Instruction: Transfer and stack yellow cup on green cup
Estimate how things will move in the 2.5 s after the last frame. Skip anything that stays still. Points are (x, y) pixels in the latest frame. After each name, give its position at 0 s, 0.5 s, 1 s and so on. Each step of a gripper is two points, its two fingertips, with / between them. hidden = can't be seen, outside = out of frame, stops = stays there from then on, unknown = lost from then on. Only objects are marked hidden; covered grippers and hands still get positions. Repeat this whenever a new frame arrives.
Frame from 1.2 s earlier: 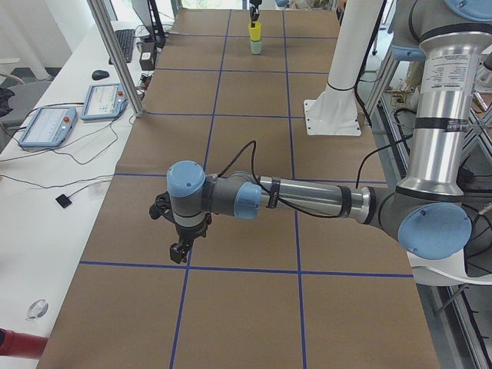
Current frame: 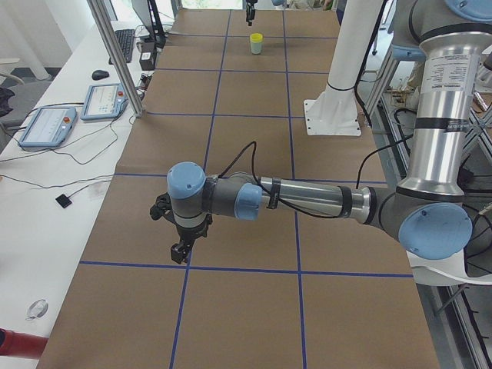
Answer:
robot's left gripper: (185, 260)/(203, 237) (189, 264)/(207, 241) (206, 275)/(221, 250) (210, 263)/(224, 238) stops
robot's right gripper: (250, 30)/(248, 27) (245, 17)/(243, 11) (247, 12)/(246, 5) (249, 14)/(248, 7) (253, 15)/(253, 8) (255, 15)/(254, 9)

